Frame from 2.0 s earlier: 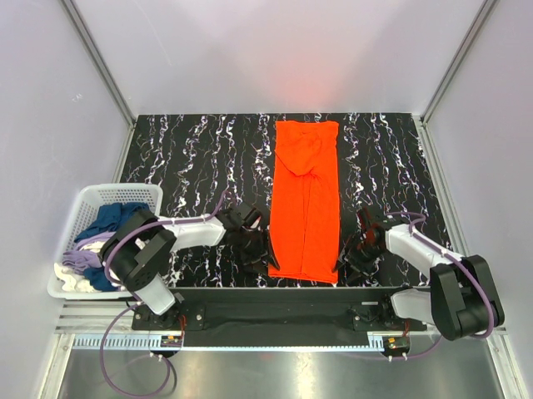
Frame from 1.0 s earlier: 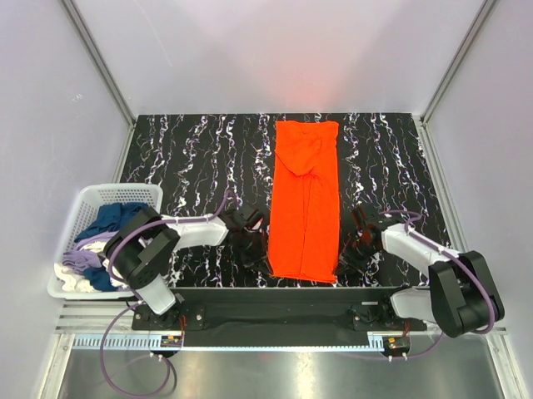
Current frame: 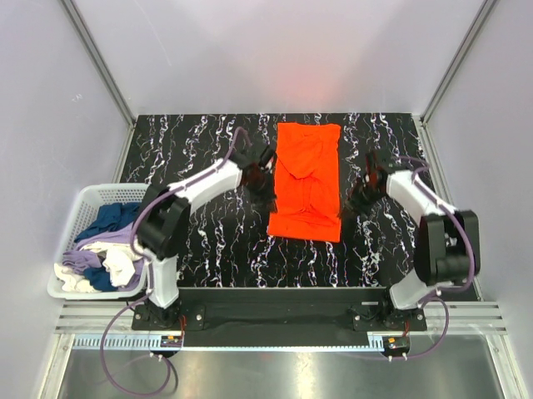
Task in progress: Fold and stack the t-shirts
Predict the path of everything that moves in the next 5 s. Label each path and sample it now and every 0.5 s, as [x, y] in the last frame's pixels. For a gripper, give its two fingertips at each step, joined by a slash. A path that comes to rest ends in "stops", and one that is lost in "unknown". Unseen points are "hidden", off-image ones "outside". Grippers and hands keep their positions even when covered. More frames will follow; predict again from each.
orange t-shirt: [306, 182] [306, 177] [306, 176] [306, 175] [306, 175] [306, 174] [306, 173] [306, 173] [300, 181] [289, 197] [283, 205]
robot's left gripper: [276, 211]/[276, 211] [277, 188]/[277, 188] [278, 182]/[279, 181] [263, 175]/[274, 171] [276, 210]/[281, 209] [264, 215]/[270, 215] [271, 205]/[281, 204] [287, 202]/[292, 200] [281, 211]/[285, 209] [262, 240]/[267, 238] [263, 216]/[271, 213]
robot's right gripper: [339, 216]/[339, 216] [335, 189]/[335, 189] [335, 190]/[335, 190] [342, 163]/[353, 169] [306, 192]/[312, 193] [297, 174]/[306, 176] [310, 172]/[323, 175] [324, 191]/[329, 193] [317, 202]/[319, 203] [306, 238]/[308, 240] [300, 213]/[302, 214]

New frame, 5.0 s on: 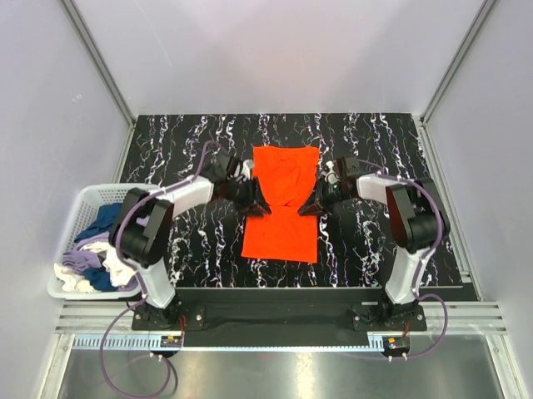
orange t-shirt: [283, 205] [280, 206] [280, 206] [278, 205] [277, 203] [275, 202] stops
robot's left gripper: [263, 216]/[271, 213] [256, 209]/[263, 206] [267, 182]/[273, 178] [258, 181]/[266, 175] [265, 151]/[270, 147] [255, 151]/[261, 143] [225, 139]/[241, 133] [228, 260]/[247, 256] [235, 263]/[249, 253] [242, 258]/[251, 247] [244, 257]/[251, 248]
robot's right gripper: [300, 213]/[302, 214] [311, 203]/[313, 205] [306, 180]/[307, 181] [317, 169]/[318, 170] [297, 159]/[297, 160] [311, 141]/[311, 142] [324, 184]/[336, 191] [316, 240]/[330, 248] [310, 245]/[320, 253] stops

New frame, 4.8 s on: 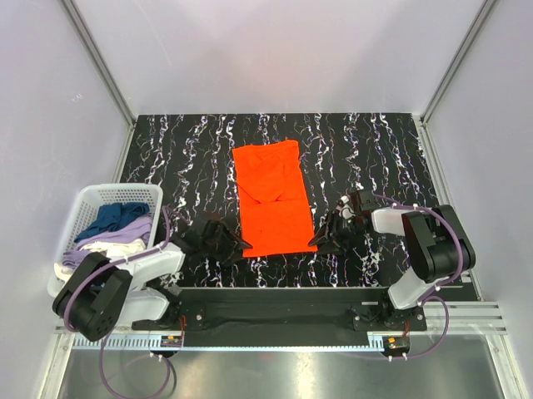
orange t-shirt: [273, 200] [272, 201] [271, 202] [271, 202] [271, 202] [271, 211] [268, 202] [269, 182] [267, 169] stops
robot's left gripper: [244, 257]/[251, 247] [247, 256]/[249, 253] [243, 255]/[243, 255] [244, 255]/[244, 255] [244, 254]/[244, 254] [240, 264]/[240, 264] [234, 228]/[234, 228] [240, 159]/[240, 159] [234, 151]/[237, 149] [221, 143]/[232, 135] [259, 157]/[260, 156]
robot's right gripper: [310, 245]/[318, 253] [312, 248]/[314, 250] [314, 248]/[315, 249] [309, 245]/[316, 251] [310, 250]/[311, 251] [312, 260]/[312, 260] [308, 232]/[308, 232] [299, 159]/[299, 159] [296, 149]/[297, 151] [301, 139]/[308, 147] [284, 150]/[284, 150]

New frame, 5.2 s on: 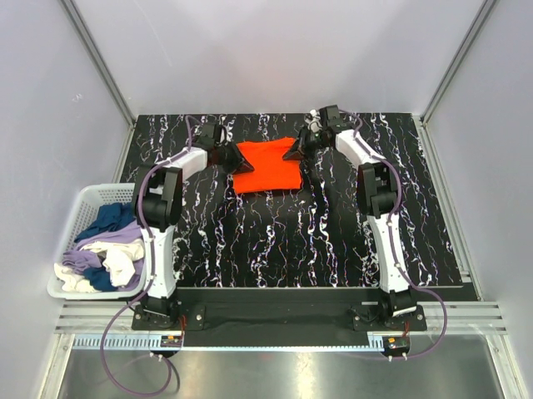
orange t-shirt: [266, 166] [267, 179] [262, 230] [261, 230] [261, 229] [259, 228] [258, 228] [259, 227] [259, 226] stops
robot's left gripper: [253, 170]/[254, 169] [248, 192]/[249, 191] [239, 237]/[247, 234] [255, 218]/[261, 215] [243, 209]/[248, 206] [236, 209]/[242, 206] [231, 202]/[237, 200] [233, 216]/[237, 213] [230, 213]/[239, 208] [259, 222]/[263, 218] [252, 214]/[259, 210]
robot's right gripper: [284, 159]/[284, 159] [290, 189]/[290, 189] [301, 223]/[304, 224] [292, 205]/[292, 205] [285, 198]/[285, 198] [289, 186]/[291, 187] [286, 189]/[288, 189] [277, 204]/[277, 204] [281, 197]/[286, 199] [282, 247]/[282, 247] [275, 229]/[275, 229]

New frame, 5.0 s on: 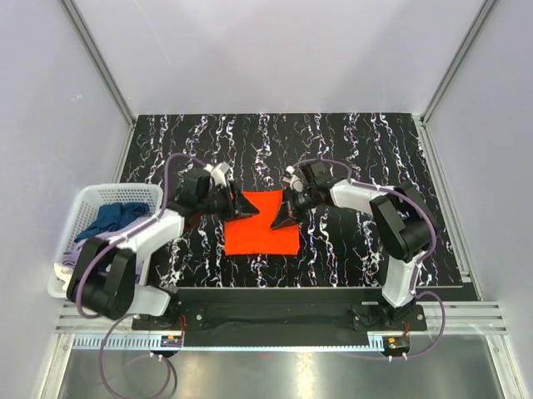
orange t-shirt: [261, 223] [263, 224] [263, 224] [263, 224] [263, 224] [263, 224] [263, 224] [263, 224] [263, 224] [293, 198] [339, 161]
robot's left gripper: [252, 216]/[258, 213] [246, 250]/[250, 246] [236, 241]/[243, 237] [244, 238]/[257, 235] [284, 236]/[303, 247] [263, 226]/[282, 231] [223, 226]/[244, 226] [220, 229]/[242, 229] [216, 231]/[238, 231] [216, 234]/[238, 233] [213, 228]/[236, 230]
robot's right gripper: [273, 229]/[273, 229] [266, 248]/[266, 248] [269, 245]/[269, 245] [288, 255]/[290, 256] [335, 199]/[350, 210] [310, 203]/[326, 213] [294, 194]/[306, 198] [288, 200]/[298, 202] [292, 204]/[292, 204] [317, 170]/[317, 170] [382, 139]/[382, 139]

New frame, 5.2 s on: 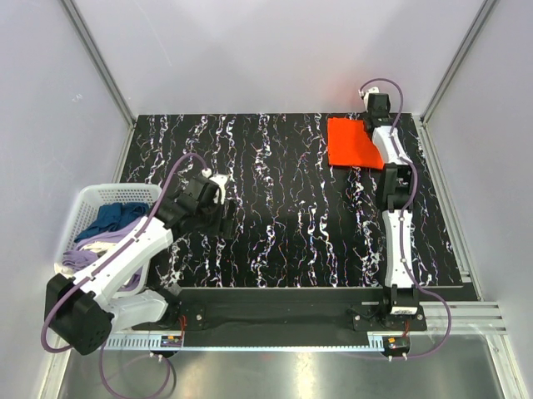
orange t-shirt: [361, 144] [385, 135] [396, 131] [396, 131] [396, 130] [396, 130] [395, 130] [390, 134] stops
robot's left gripper: [211, 228]/[233, 232] [208, 227]/[231, 233] [207, 229]/[230, 235] [205, 228]/[228, 234] [209, 213]/[233, 217] [209, 212]/[233, 214] [208, 212]/[232, 214] [211, 208]/[235, 211] [213, 205]/[236, 209] [220, 200]/[246, 202] [223, 241]/[242, 233]
robot's right gripper: [385, 125]/[385, 125] [411, 112]/[411, 112] [412, 101]/[412, 101] [402, 111]/[425, 105] [392, 113]/[398, 112] [388, 135]/[388, 135] [379, 140]/[379, 140] [366, 144]/[366, 144] [371, 144]/[372, 144] [342, 146]/[355, 151] [323, 236]/[341, 247]

